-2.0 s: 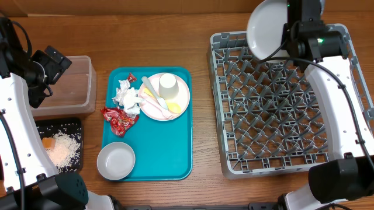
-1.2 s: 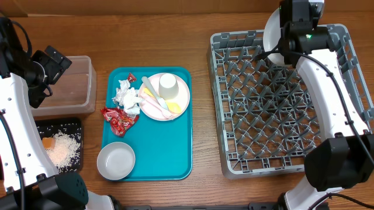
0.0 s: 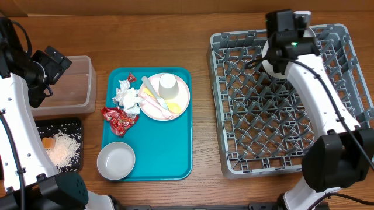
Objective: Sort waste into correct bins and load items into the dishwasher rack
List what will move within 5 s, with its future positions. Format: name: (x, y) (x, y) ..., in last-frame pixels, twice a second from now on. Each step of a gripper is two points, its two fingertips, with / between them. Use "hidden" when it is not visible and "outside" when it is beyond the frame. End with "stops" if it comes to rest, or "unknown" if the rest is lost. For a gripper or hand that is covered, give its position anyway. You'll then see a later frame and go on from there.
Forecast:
large grey plate: (289, 51) (289, 51) (289, 51) (282, 52) (277, 54) stops
small grey bowl: (116, 160) (116, 160) (116, 160) (116, 160) (116, 160) (116, 160) (116, 160) (116, 160) (116, 160) (122, 161) (163, 112)
robot's right gripper: (290, 48)/(311, 49) (316, 38)/(328, 43) (323, 56)/(323, 56) (305, 53)/(305, 53) (287, 30)/(303, 36) (170, 103)/(193, 93) (134, 149)/(153, 137) (123, 161)/(141, 152) (130, 160)/(142, 156) (140, 157)/(140, 157) (176, 112)/(176, 112)

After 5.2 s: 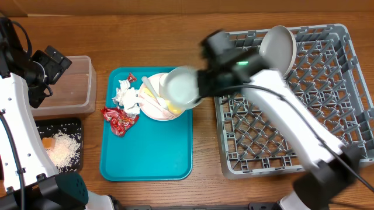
small grey bowl: (183, 88) (294, 54) (356, 39) hidden hidden hidden (356, 65) hidden (315, 79) stops
robot's right gripper: (208, 88)/(208, 88) (323, 67)/(323, 67) outside outside (366, 72)/(366, 72) (366, 79)/(366, 79) (351, 81)/(351, 81) (310, 80)/(324, 85) (349, 54)/(358, 62) (303, 39)/(316, 51) (211, 46)/(239, 44)

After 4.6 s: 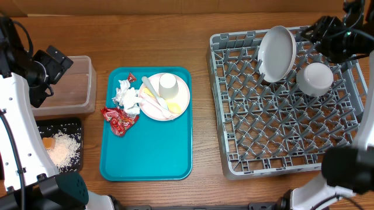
white cup: (168, 86) (168, 86) (168, 86) (168, 86) (168, 86) (168, 86) (191, 77) (219, 67) (265, 72) (311, 88) (321, 98)
robot's right gripper: (299, 34)/(314, 45) (193, 53)/(220, 49) (157, 80)/(183, 70) (159, 80)/(185, 73) (160, 87)/(184, 82) (163, 86)/(179, 82) (164, 85)/(181, 81) (201, 58)/(221, 58) (262, 65)/(284, 70) (323, 74)/(344, 86) (313, 87)/(331, 99)

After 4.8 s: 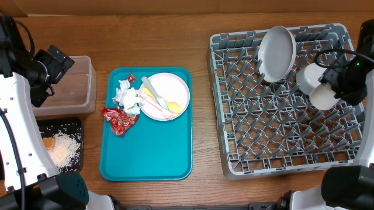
white cup: (325, 96) (316, 101) (307, 105) (302, 108) stops
robot's right gripper: (322, 84)/(341, 96) (304, 96)/(321, 107) (298, 94)/(320, 110) (307, 69)/(334, 90) (324, 85)/(324, 85) (308, 102)/(308, 102) (304, 107)/(304, 107) (327, 86)/(330, 88) (312, 100)/(314, 102) stops

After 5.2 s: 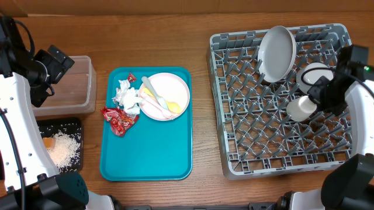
crumpled white napkin: (127, 97) (127, 97) (127, 97) (127, 97) (127, 97) (127, 97) (127, 97) (128, 98) (128, 99) (129, 97) (127, 85)
robot's left gripper: (49, 93)/(70, 66) (49, 93)/(70, 65) (49, 93)/(70, 66) (47, 89)/(68, 62) (85, 89)/(109, 68) (125, 96)/(153, 87) (113, 105)/(135, 87) (119, 115)/(138, 97) (126, 110)/(133, 103) (129, 107)/(129, 107) (124, 85)/(124, 85)
robot's right gripper: (315, 100)/(319, 103) (307, 54)/(332, 74) (342, 45)/(372, 66) stops

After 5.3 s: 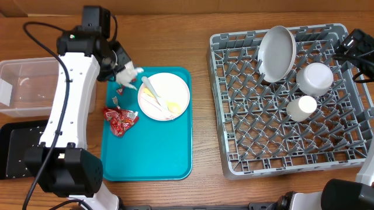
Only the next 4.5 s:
crumpled white napkin: (124, 73) (85, 87) (46, 101) hidden (46, 101) stops
large red wrapper: (120, 120) (120, 120) (120, 120) (120, 120) (120, 120) (120, 120) (122, 120) (112, 97) (102, 75) (72, 67)
robot's left gripper: (118, 67)/(119, 67) (55, 50)/(55, 50) (21, 76)/(43, 51) (79, 89)/(97, 66) (114, 121)/(130, 99) (118, 132)/(127, 108) (125, 136)/(130, 117) (128, 129)/(128, 129) (105, 74)/(105, 74) (47, 87)/(58, 61)

